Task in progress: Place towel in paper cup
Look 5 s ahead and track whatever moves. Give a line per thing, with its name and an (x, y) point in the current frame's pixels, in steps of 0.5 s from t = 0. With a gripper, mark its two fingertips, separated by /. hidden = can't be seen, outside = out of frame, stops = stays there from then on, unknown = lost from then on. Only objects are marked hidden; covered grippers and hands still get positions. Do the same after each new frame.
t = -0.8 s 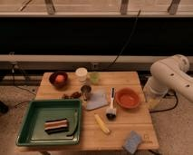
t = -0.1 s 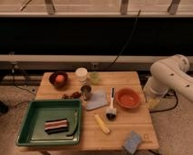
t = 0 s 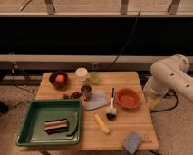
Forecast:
robot's right gripper: (148, 110)/(143, 92) (148, 110)/(143, 92) (148, 110)/(143, 92) (148, 110)/(143, 92) (145, 109)/(140, 91) (124, 109)/(120, 93) (110, 109)/(106, 94) (104, 110)/(99, 97) (102, 110)/(97, 96) (102, 110)/(96, 97) (101, 108)/(98, 101)

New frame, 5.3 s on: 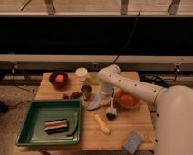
light blue-gray towel: (97, 101) (100, 98) (102, 92) (102, 91) (102, 91) (96, 81) (88, 69) (84, 60) (79, 64) (78, 68) (80, 71)
robot's right gripper: (101, 106)/(100, 104) (104, 103)/(103, 102) (106, 90)/(105, 89) (106, 90)/(106, 89) (106, 89)/(105, 88) (98, 78)/(97, 77) (90, 64)/(90, 64) (86, 56)/(85, 55) (80, 63)/(79, 62) (79, 66)/(78, 64) (85, 73)/(79, 62)

